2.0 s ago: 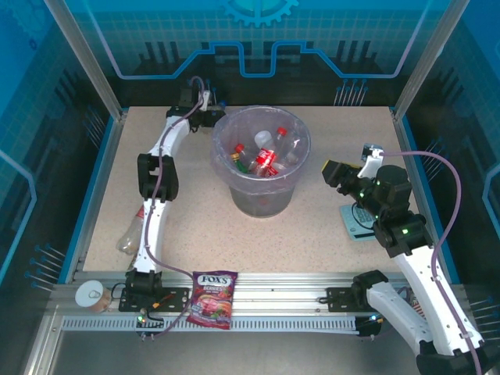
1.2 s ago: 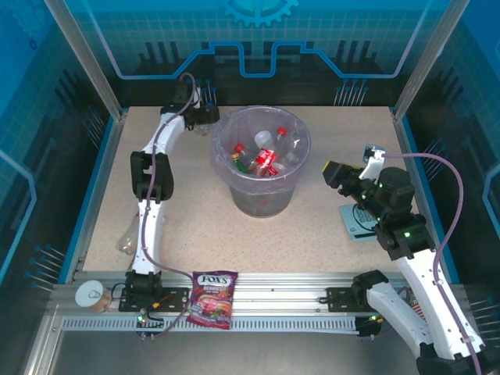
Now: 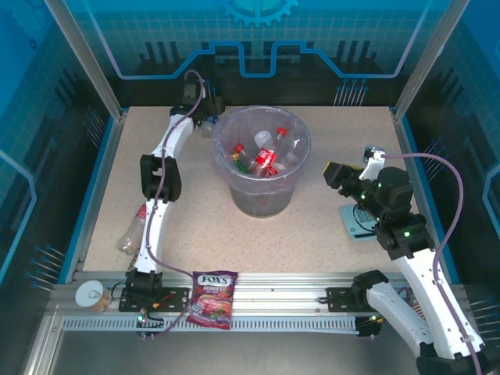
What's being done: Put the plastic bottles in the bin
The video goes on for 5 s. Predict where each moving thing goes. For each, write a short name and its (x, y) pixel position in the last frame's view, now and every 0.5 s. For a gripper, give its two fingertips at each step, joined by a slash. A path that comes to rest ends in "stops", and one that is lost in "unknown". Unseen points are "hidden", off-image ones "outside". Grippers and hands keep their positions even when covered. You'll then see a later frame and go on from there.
clear bottle with blue cap and blue label: (210, 120) (213, 121) (215, 122) (207, 125) (185, 127) (194, 108) (248, 120) (268, 147) (251, 165) (248, 162) (245, 161)
gray bin with plastic liner: (262, 159) (262, 159) (262, 159) (262, 159) (262, 159) (262, 159) (262, 159) (261, 158) (258, 158) (255, 157) (252, 156)
robot's left gripper: (197, 109)/(219, 105) (200, 119)/(221, 118) (205, 126)/(223, 126) (205, 130)/(219, 129) (172, 140)/(187, 135) (178, 120)/(196, 118) (267, 138)/(283, 143) (256, 145)/(277, 150) (225, 139)/(253, 143) (136, 184)/(168, 181) (137, 199)/(165, 200)
robot's right gripper: (328, 163)/(342, 166) (329, 163)/(342, 166) (331, 165)/(344, 167) (333, 166)/(346, 168) (315, 158)/(326, 161) (302, 150)/(312, 153) (300, 151)/(309, 154) (299, 151)/(308, 154) (295, 151)/(304, 153) (291, 150)/(300, 151) (289, 150)/(297, 151)

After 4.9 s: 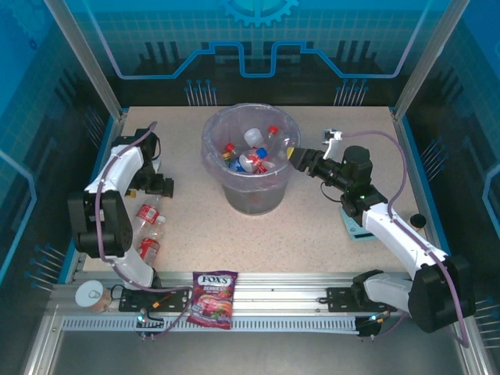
clear cola bottle with red cap: (141, 223) (141, 223) (141, 223) (138, 211) (147, 161) (201, 117) (251, 122) (256, 141) (252, 138) stops
robot's left gripper: (136, 196)/(165, 198) (139, 201)/(165, 203) (142, 204)/(162, 206) (141, 191)/(156, 192) (137, 129)/(154, 128) (182, 89)/(198, 88) (251, 94)/(265, 96) (270, 113)/(283, 121) (264, 108)/(277, 116) (252, 115)/(276, 130) (248, 108)/(276, 124)

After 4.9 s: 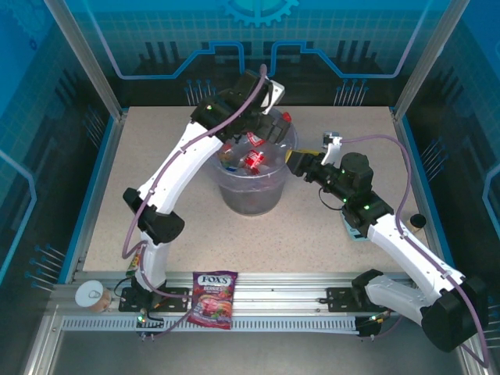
white-capped bottle with wide red label: (146, 249) (146, 249) (146, 249) (146, 249) (148, 249) (151, 248) (150, 248) (150, 249) (151, 249) (148, 232) (142, 180)
robot's left gripper: (252, 111)/(279, 128) (179, 133)/(211, 141) (132, 228)/(164, 221) (142, 236)/(171, 227) (146, 231)/(174, 224) (151, 228)/(173, 223) (154, 222)/(171, 219) (152, 227)/(169, 225) (154, 226)/(163, 225) (151, 209)/(159, 208) (134, 144)/(144, 143)
robot's right gripper: (288, 152)/(299, 152) (283, 141)/(295, 141) (277, 138)/(288, 137) (289, 131)/(300, 131) (300, 123)/(310, 124) (307, 120)/(317, 121) (309, 119)/(319, 121) (312, 120)/(322, 122) (313, 120)/(322, 122) stops

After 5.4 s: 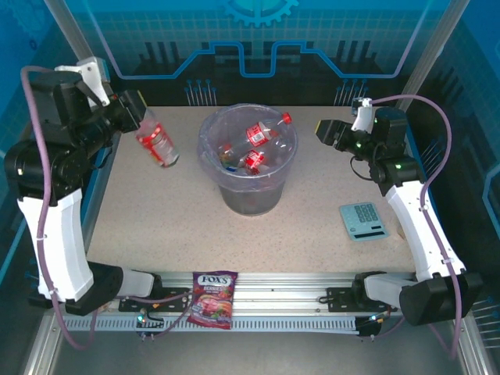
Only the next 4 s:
white-capped bottle with wide red label: (153, 137) (191, 138) (228, 138) (237, 144) (242, 152) stops
robot's left gripper: (128, 102)/(138, 99) (209, 67)/(217, 66) (224, 100)/(233, 101) (240, 106)/(256, 109) (242, 112)/(267, 117) (147, 139)/(178, 133) (148, 191)/(176, 184) (160, 180)/(187, 178) (161, 176)/(187, 175)
robot's right gripper: (318, 125)/(331, 128) (326, 130)/(340, 133) (333, 135)/(348, 139) (335, 140)/(350, 143) (336, 143)/(351, 146) (332, 156)/(358, 160) (331, 181)/(359, 179) (327, 182)/(354, 179) (325, 178)/(352, 175)

